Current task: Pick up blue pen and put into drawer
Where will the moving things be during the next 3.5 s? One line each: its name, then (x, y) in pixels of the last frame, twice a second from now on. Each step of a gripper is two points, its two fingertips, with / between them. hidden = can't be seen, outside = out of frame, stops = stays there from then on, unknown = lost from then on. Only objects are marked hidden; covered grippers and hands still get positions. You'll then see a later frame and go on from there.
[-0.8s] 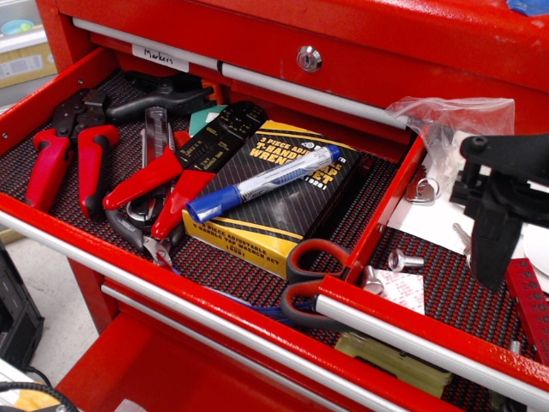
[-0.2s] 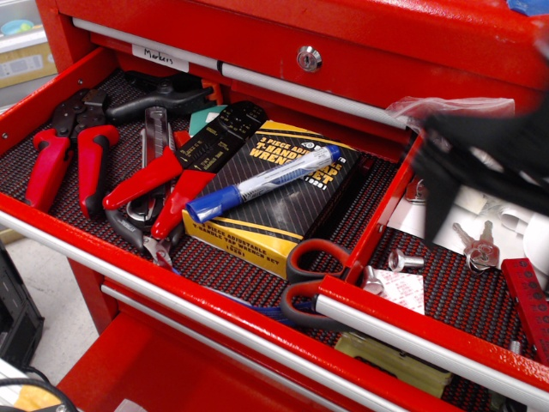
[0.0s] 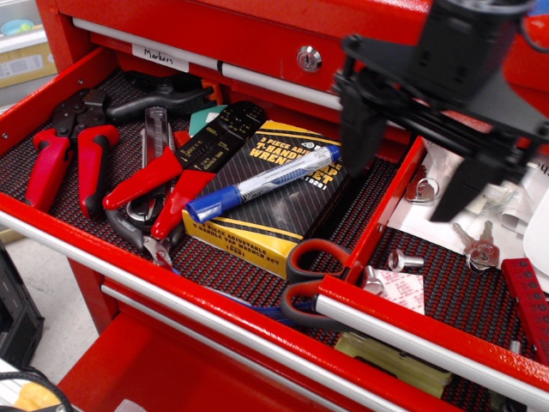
blue marker pen: (262, 184) (262, 184) (263, 186) (264, 190) (265, 195) (343, 201) (420, 208) (497, 214)
black robot gripper: (354, 175)/(437, 221) (299, 159)/(359, 201) (264, 156)/(306, 193) (263, 172)/(294, 201) (262, 188)/(281, 209) (338, 194)/(362, 216) (414, 199)/(442, 224) (491, 205)/(522, 231)

